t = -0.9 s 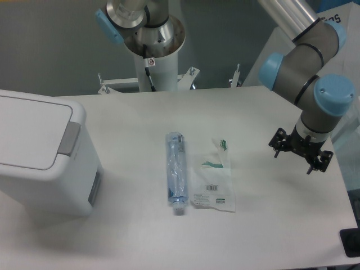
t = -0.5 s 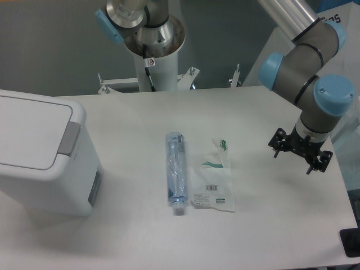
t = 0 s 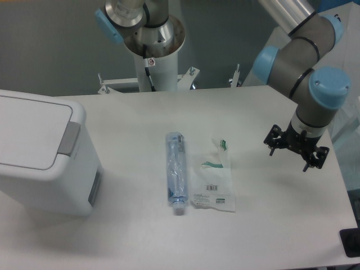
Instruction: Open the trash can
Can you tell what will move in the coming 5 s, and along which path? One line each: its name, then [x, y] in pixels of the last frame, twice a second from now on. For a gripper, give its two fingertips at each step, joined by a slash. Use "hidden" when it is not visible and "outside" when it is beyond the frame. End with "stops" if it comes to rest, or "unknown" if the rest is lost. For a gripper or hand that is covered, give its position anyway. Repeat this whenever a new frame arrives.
gripper: [308, 167]/[277, 153] [294, 167]/[262, 153] [254, 179]/[218, 169] [204, 166]/[164, 157] [187, 165]/[147, 155] [148, 161]/[107, 149] [125, 157]/[84, 143] [118, 159]/[78, 145] stops

